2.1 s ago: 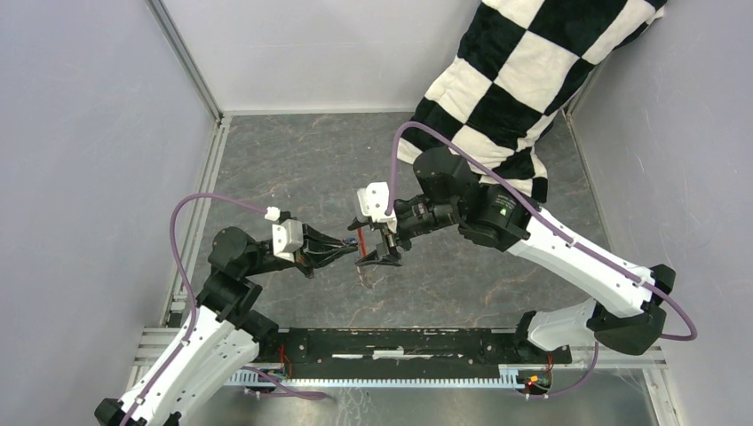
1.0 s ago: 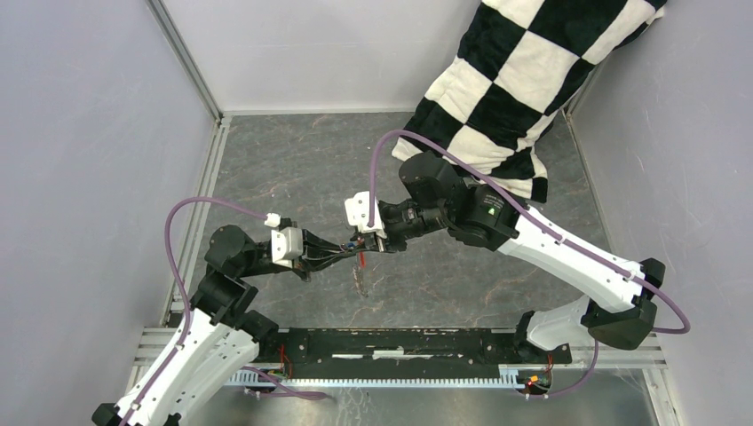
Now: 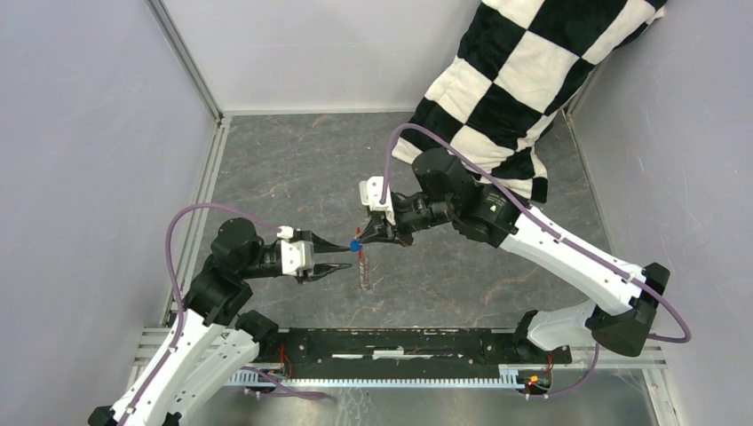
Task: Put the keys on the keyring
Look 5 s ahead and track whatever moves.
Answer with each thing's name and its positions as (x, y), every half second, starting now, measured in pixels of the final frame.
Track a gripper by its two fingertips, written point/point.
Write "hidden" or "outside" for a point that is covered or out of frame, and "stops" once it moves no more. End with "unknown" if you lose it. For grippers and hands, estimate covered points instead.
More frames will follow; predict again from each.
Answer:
metal keyring holder with red handle: (362, 259) (360, 275) (363, 267) (357, 253) (352, 261) (353, 251) stops
robot's left gripper: (351, 250)/(352, 262) (350, 243)/(352, 262) (355, 254)/(355, 254) (345, 241)/(345, 241) (340, 243)/(341, 248) (338, 241)/(340, 254) (350, 245)/(351, 251) (353, 243)/(354, 252) (348, 231)/(351, 243) (357, 242)/(358, 247) (356, 247)/(356, 247)

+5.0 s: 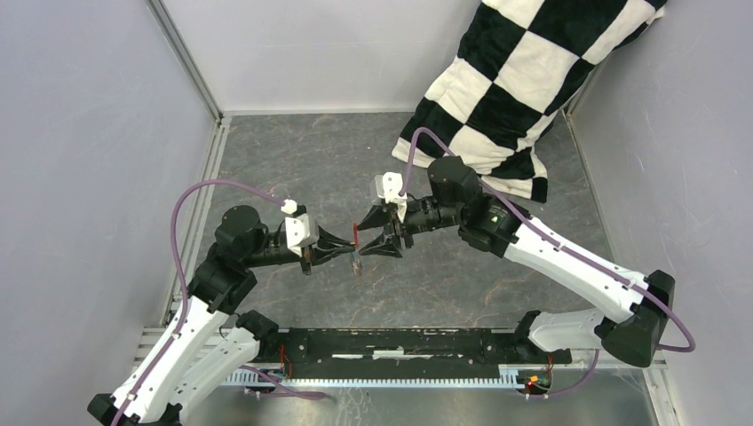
metal keyring holder with red handle: (356, 249) (357, 256) (361, 267) (358, 268) (360, 261) (355, 261) (354, 269) (355, 267) (356, 262) (353, 261) (356, 270)
robot's left gripper: (356, 247)/(356, 247) (356, 247)/(356, 247) (354, 251)/(354, 251) (353, 252)/(353, 253) (349, 251)/(350, 256) (348, 250)/(348, 255) (345, 254)/(345, 254) (341, 243)/(343, 258) (348, 251)/(348, 256) (344, 256)/(345, 258) (345, 249)/(347, 270)
robot's right gripper: (360, 251)/(358, 229) (357, 250)/(353, 232) (352, 249)/(350, 238) (350, 246)/(350, 246) (356, 247)/(356, 247) (352, 248)/(352, 248) (349, 247)/(349, 247) (349, 246)/(349, 246) (348, 246)/(348, 246) (347, 246)/(347, 246) (351, 251)/(351, 251)

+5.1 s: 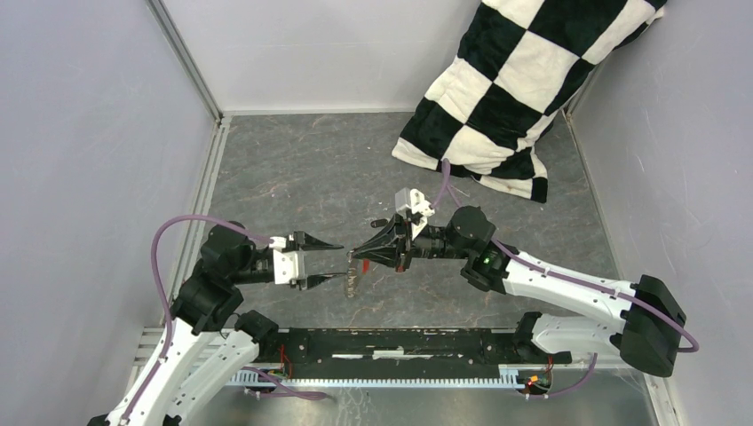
metal keyring holder with red handle: (356, 272) (359, 272) (358, 274) (358, 278) (359, 278) (363, 279) (367, 289) (361, 285) (355, 280) stops
robot's left gripper: (345, 249)/(347, 271) (353, 254)/(354, 263) (352, 258)/(352, 265) stops

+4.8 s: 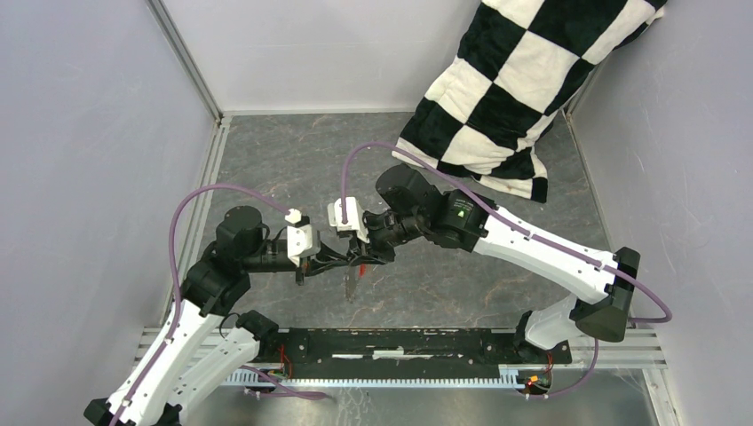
metal keyring holder with red handle: (354, 278) (355, 278) (370, 274) (365, 269) (353, 265) (352, 280) (358, 284) (347, 288) (351, 274) (351, 257) (349, 255)
robot's left gripper: (350, 261)/(350, 261) (349, 257)/(350, 266) (346, 255)/(347, 266) (350, 252)/(351, 265) (351, 257)/(352, 265) (351, 262)/(351, 262) (351, 262)/(351, 262) (349, 262)/(350, 274) (349, 267)/(349, 306) (358, 245)/(363, 279) (355, 255)/(355, 256)
robot's right gripper: (349, 263)/(348, 256) (349, 257)/(349, 257) (358, 252)/(358, 252) (350, 255)/(350, 255) (351, 255)/(351, 255) (351, 259)/(351, 259) (352, 263)/(352, 263) (351, 262)/(351, 262) (353, 250)/(353, 250) (351, 237)/(351, 237) (353, 235)/(353, 231)

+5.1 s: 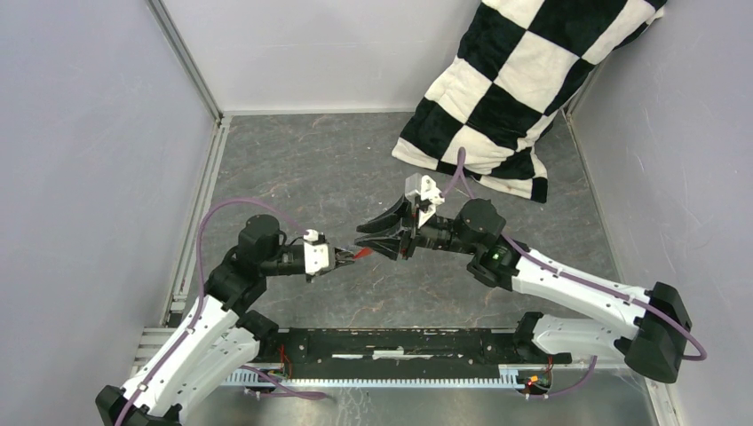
metal keyring holder with red handle: (348, 255) (345, 268) (349, 259) (347, 253) (357, 226) (378, 214) (385, 223) (384, 231) (386, 237) (386, 242) (385, 252)
blue-headed key: hidden (355, 280) (360, 270) (363, 272) (379, 277) (402, 261) (410, 258) (409, 262) (408, 265) (379, 266) hidden
robot's left gripper: (354, 258)/(354, 260) (348, 254)/(348, 255) (356, 245)/(355, 245) (355, 240)/(355, 240) (357, 235)/(351, 243) (349, 224)/(342, 233) (344, 189)/(350, 228) (362, 208)/(367, 246) (367, 224)/(367, 231) (367, 226)/(367, 226) (365, 235)/(365, 235)
robot's right gripper: (355, 239)/(357, 228) (373, 239)/(386, 208) (363, 246)/(374, 229) (359, 248)/(360, 247) (363, 236)/(363, 236) (387, 204)/(387, 204) (398, 215)/(398, 215) (395, 226)/(395, 226) (395, 230)/(395, 230) (395, 234)/(395, 234) (394, 242)/(394, 238)

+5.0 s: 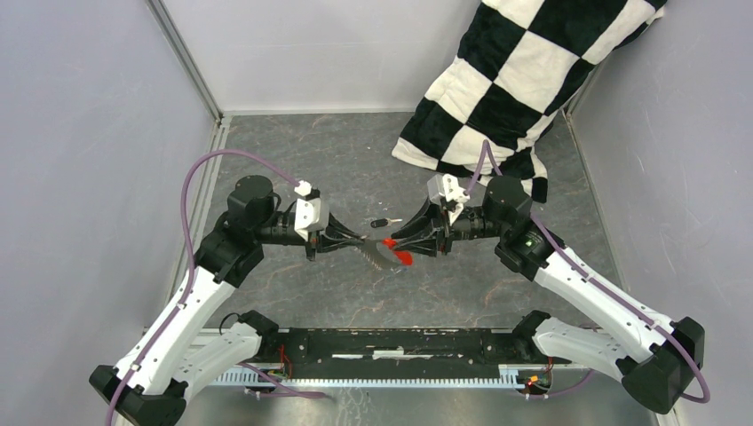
metal keyring holder with red handle: (385, 253) (382, 264) (381, 271) (380, 276) (377, 279) (360, 271) (357, 285) (370, 299) (361, 298) (368, 295) (367, 286)
blue-headed key: hidden hidden hidden hidden hidden (329, 255) (354, 292) (385, 322) hidden (377, 308) (371, 275)
robot's left gripper: (364, 241)/(364, 241) (362, 253)/(362, 253) (362, 258)/(362, 258) (360, 262)/(360, 262) (360, 265)/(360, 265) (353, 245)/(351, 277) (348, 256)/(347, 275) (352, 266)/(351, 275) (355, 263)/(353, 277) (356, 265)/(355, 272) (355, 258)/(355, 269)
robot's right gripper: (393, 245)/(392, 236) (381, 242)/(378, 224) (364, 257)/(360, 242) (363, 255)/(361, 249) (359, 254)/(359, 254) (364, 260)/(364, 260) (367, 265)/(367, 265) (363, 265)/(363, 265) (362, 270)/(362, 270) (357, 268)/(357, 268) (359, 263)/(359, 263)

